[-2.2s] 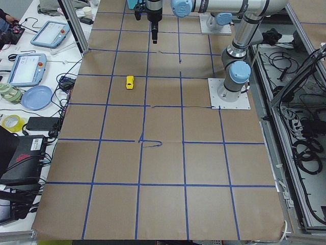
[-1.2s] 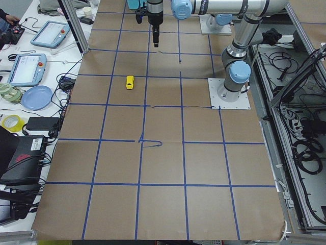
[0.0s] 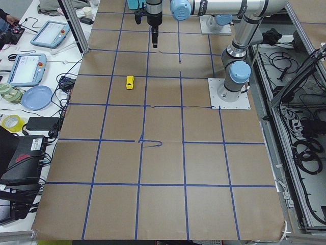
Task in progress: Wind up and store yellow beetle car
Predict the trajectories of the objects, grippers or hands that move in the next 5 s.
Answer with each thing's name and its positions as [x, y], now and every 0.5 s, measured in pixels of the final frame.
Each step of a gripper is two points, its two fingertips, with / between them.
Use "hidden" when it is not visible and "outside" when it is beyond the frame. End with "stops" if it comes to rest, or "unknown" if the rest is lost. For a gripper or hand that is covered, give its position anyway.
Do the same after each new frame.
robot's left gripper: [156, 48]/[156, 38] [155, 48]/[155, 38] [155, 49]/[155, 39] [153, 52]/[152, 42] [149, 55]/[144, 45] [149, 61]/[137, 55] [141, 68]/[128, 65] [138, 75]/[125, 73] [138, 80]/[125, 79] [138, 82]/[125, 81] [137, 83]/[125, 82]

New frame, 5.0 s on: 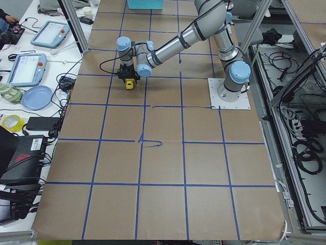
yellow beetle toy car: [130, 82] [130, 83] [130, 80] [131, 77] [131, 74] [131, 77] [130, 84] [129, 91] [129, 92] [130, 93] hidden
robot's left gripper: [137, 83]/[125, 82] [133, 83]/[127, 82] [131, 74]/[124, 73] [133, 72]/[127, 72] [134, 75]/[129, 74] [134, 78]/[128, 77] [132, 83]/[126, 83] [132, 91]/[126, 91] [132, 100]/[125, 100] [132, 101]/[120, 99] [130, 92]/[116, 87]

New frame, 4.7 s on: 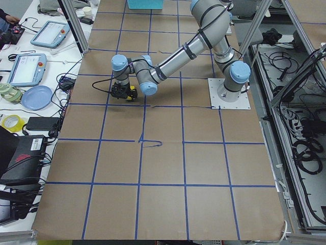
robot's left gripper: [132, 98]/[118, 96] [128, 85]/[116, 79] [130, 69]/[121, 59] [137, 60]/[131, 49] [148, 46]/[145, 36] [150, 41]/[149, 31] [150, 41]/[150, 31] [151, 42]/[151, 31] [153, 44]/[153, 33] stops
robot's right gripper: outside outside outside outside outside outside outside [149, 6]/[139, 7] [152, 9]/[142, 10] [155, 12]/[145, 13] [154, 14]/[144, 15]

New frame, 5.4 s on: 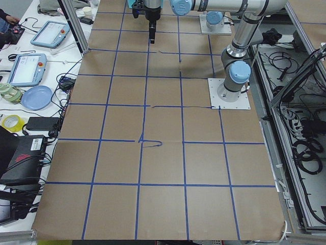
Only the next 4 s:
robot's right gripper: [152, 15]/[147, 15] [151, 2]/[146, 2] outside outside outside outside outside outside outside

